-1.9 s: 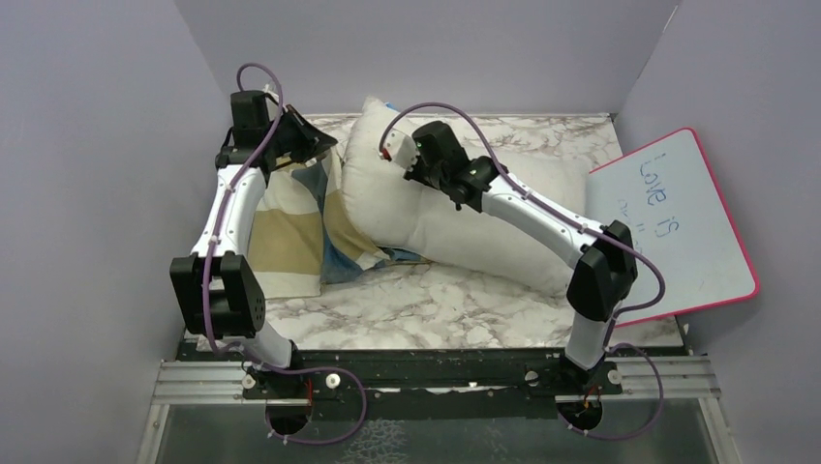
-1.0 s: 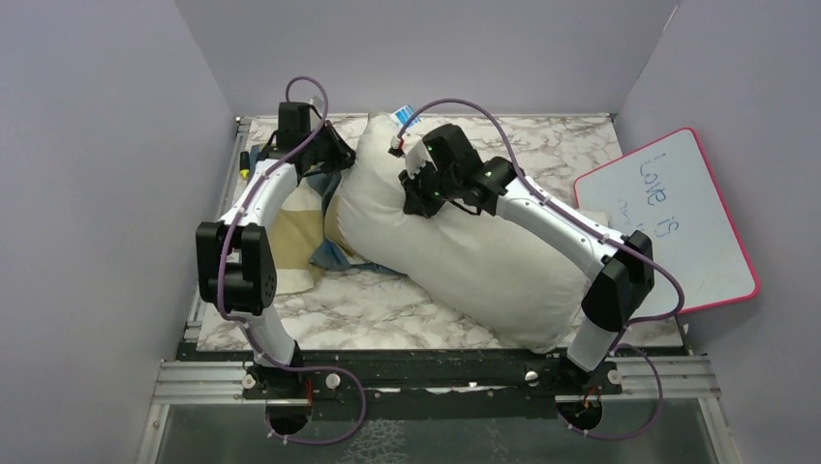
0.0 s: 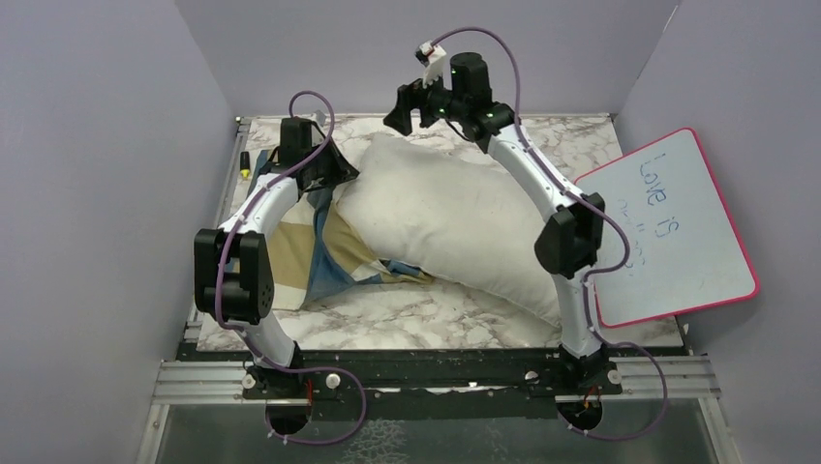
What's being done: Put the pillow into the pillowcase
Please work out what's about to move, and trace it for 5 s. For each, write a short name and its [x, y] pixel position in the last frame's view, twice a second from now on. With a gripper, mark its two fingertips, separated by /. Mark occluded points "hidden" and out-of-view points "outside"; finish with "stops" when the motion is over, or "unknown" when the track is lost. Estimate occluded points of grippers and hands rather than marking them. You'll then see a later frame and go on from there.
white pillow: [462, 224] [462, 227] [469, 239] [467, 246] [471, 249] [470, 254] [469, 259] [464, 261] [465, 263] [467, 270] [468, 270]
blue and tan patchwork pillowcase: [316, 233] [316, 233] [318, 236] [318, 235] [316, 227] [320, 221] [323, 218] [319, 232] [312, 231] [316, 242] [314, 242]
robot's left gripper: [360, 173]/[360, 173] [358, 165]/[358, 165] [363, 155]/[363, 155] [374, 154]/[374, 154] [390, 149]/[390, 149] [402, 143]/[402, 143] [396, 143]/[404, 139] [356, 162]/[375, 161] [369, 189]/[369, 189] [400, 134]/[400, 134] [365, 163]/[378, 161]
robot's right gripper: [386, 122]/[410, 106] [384, 154]/[397, 147] [393, 173]/[393, 172] [384, 186]/[384, 186] [386, 188]/[386, 188] [399, 186]/[399, 186] [402, 182]/[402, 181] [397, 186]/[397, 186] [397, 188]/[397, 188] stops

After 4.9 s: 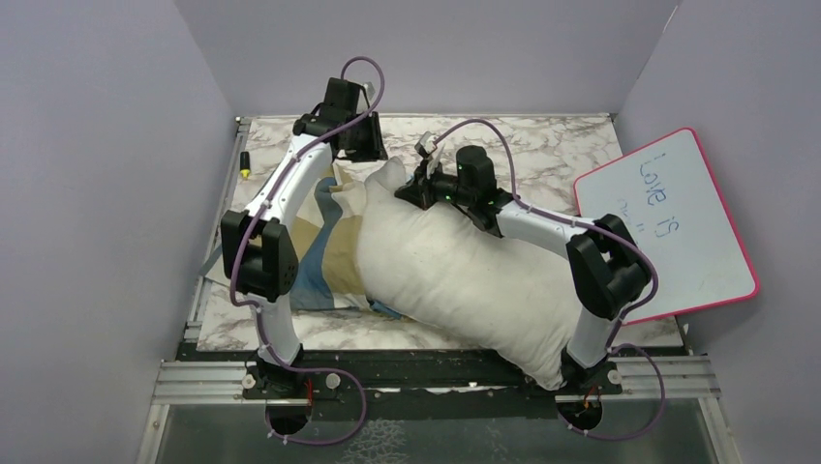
blue and tan patchwork pillowcase: [313, 244] [316, 234] [320, 222] [326, 208] stops
robot's left gripper: [378, 157]/[386, 156] [363, 194]/[368, 194] [405, 149]/[405, 149] [417, 135]/[417, 135] [416, 131]/[416, 131] [410, 120]/[410, 120] [416, 139]/[416, 139] [418, 137]/[418, 137] [419, 137]/[419, 137] [419, 137]/[419, 137] [421, 128]/[421, 128]
robot's right gripper: [396, 193]/[396, 193] [397, 198]/[397, 198] [416, 191]/[416, 191] [410, 178]/[410, 178] [402, 173]/[402, 173] [401, 170]/[402, 170] [403, 176]/[420, 167] [425, 156]/[445, 154] [429, 143]/[449, 145] [425, 145]/[427, 145] [409, 164]/[410, 163]

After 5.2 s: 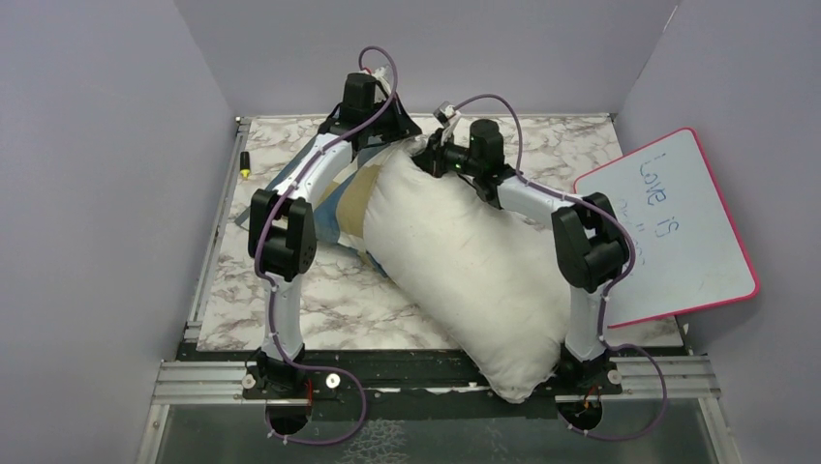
white pillow: [468, 265] [466, 265] [463, 265] [462, 268] [462, 272] [467, 263] [466, 266] [458, 285] [456, 290] [457, 286] [458, 273]
blue and tan patchwork pillowcase: [327, 201] [327, 201] [326, 200] [321, 204] [314, 213] [337, 195] [338, 184] [313, 193] [315, 198] [323, 199] [334, 176]
robot's left gripper: [422, 129]/[422, 129] [426, 133]/[426, 133] [427, 132]/[427, 132] [405, 138]/[419, 136] [368, 146]/[385, 147] [385, 173]/[385, 173] [400, 164]/[409, 163] [327, 152]/[343, 145] [344, 174]/[368, 168] [387, 125]/[387, 125] [397, 125]/[397, 125]
robot's right gripper: [403, 165]/[404, 164] [404, 163]/[405, 163] [409, 156]/[410, 156] [406, 161]/[407, 161] [404, 168]/[405, 168] [411, 159]/[412, 159] [424, 141]/[425, 140] [386, 194]/[387, 193] [373, 207]/[374, 205] [384, 197]/[385, 196] [378, 172]/[379, 171]

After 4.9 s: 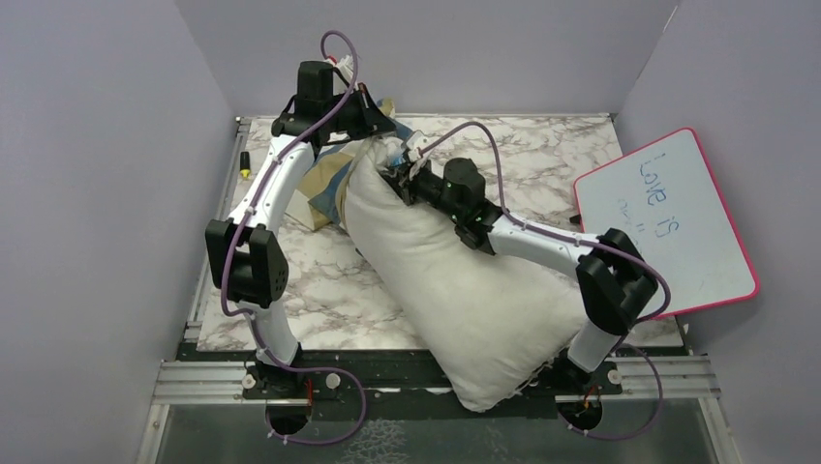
white pillow: [459, 274] [456, 273] [455, 277] [464, 283] [462, 285] [462, 294] [461, 292] [461, 282] stops
blue and tan patchwork pillowcase: [333, 177] [332, 176] [328, 179] [321, 192] [319, 206] [317, 216] [318, 217] [317, 195] [315, 187] [313, 188] [317, 177]
robot's left gripper: [396, 125]/[396, 125] [389, 134]/[389, 134] [391, 148]/[391, 148] [392, 165]/[393, 165] [359, 143]/[374, 137] [329, 176]/[349, 165] [342, 181]/[342, 181] [305, 105]/[305, 105] [316, 107]/[325, 97] [303, 189]/[325, 173] [335, 222]/[349, 210]
robot's right gripper: [380, 175]/[381, 173] [371, 166]/[372, 166] [373, 176]/[379, 174] [412, 183]/[437, 172] [398, 186]/[412, 176] [413, 215]/[413, 214] [412, 211]/[413, 211] [423, 182]/[424, 182] [425, 177]/[426, 177] [419, 182]/[442, 176] [446, 201]/[469, 197]

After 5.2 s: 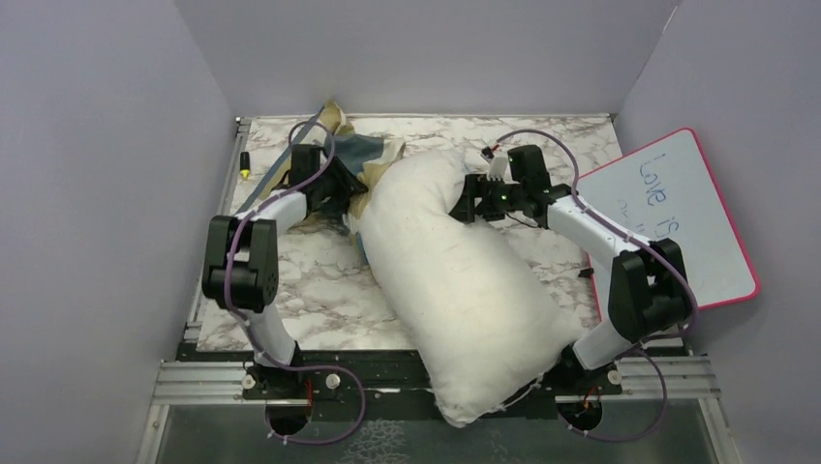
white pillow: [459, 285] [405, 274] [416, 277] [415, 278] [410, 277] [393, 274] [394, 275] [395, 276] [395, 275] [440, 233] [454, 221]
blue and tan patchwork pillowcase: [321, 170] [328, 172] [328, 173] [323, 163] [315, 164] [277, 172] [275, 173] [277, 175] [278, 177] [279, 187] [284, 194]
yellow and black marker: [245, 164] [245, 164] [245, 164] [245, 164] [241, 166] [223, 176] stops
robot's left gripper: [355, 197]/[367, 187] [361, 149]/[378, 139] [342, 131]/[375, 124] [407, 179]/[441, 181] [398, 194]/[398, 194] [370, 192]/[370, 192] [366, 161]/[382, 161] [315, 136]/[342, 130] [310, 175]/[332, 169] [346, 186]/[358, 183] [335, 167]/[354, 161]
robot's right gripper: [448, 218]/[467, 217] [408, 222]/[428, 223] [447, 194]/[476, 191] [472, 160]/[499, 161] [459, 143]/[477, 137] [429, 141]/[443, 130] [433, 169]/[455, 175] [444, 226]/[474, 245] [435, 277]/[443, 282] [480, 205]/[480, 205] [446, 136]/[477, 130]

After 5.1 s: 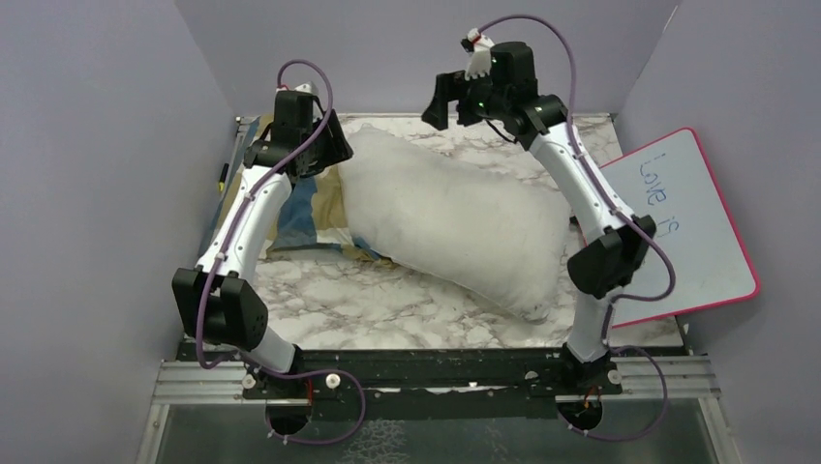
white pillow: [454, 220] [456, 231] [458, 241] [458, 253] [456, 262] [457, 264] [457, 264] [458, 258] [456, 254] stops
blue and tan patchwork pillowcase: [285, 195] [287, 207] [289, 218] [293, 233] [294, 245] [284, 250] [280, 249] [280, 222] [280, 204] [288, 201] [298, 201]
robot's left gripper: [330, 158]/[351, 151] [344, 174]/[349, 172] [339, 226]/[339, 226] [345, 245]/[346, 245] [323, 188]/[336, 180] [321, 214]/[342, 195] [335, 217]/[335, 217] [357, 162]/[357, 162] [369, 153]/[369, 153] [372, 144]/[372, 144] [342, 138]/[352, 126]
robot's right gripper: [425, 119]/[456, 110] [389, 163]/[400, 160] [413, 179]/[413, 179] [427, 197]/[428, 197] [415, 219]/[416, 219] [415, 220]/[415, 220] [415, 221]/[415, 221] [415, 218]/[415, 218] [404, 209]/[419, 200] [391, 135]/[421, 137] [399, 167]/[423, 168]

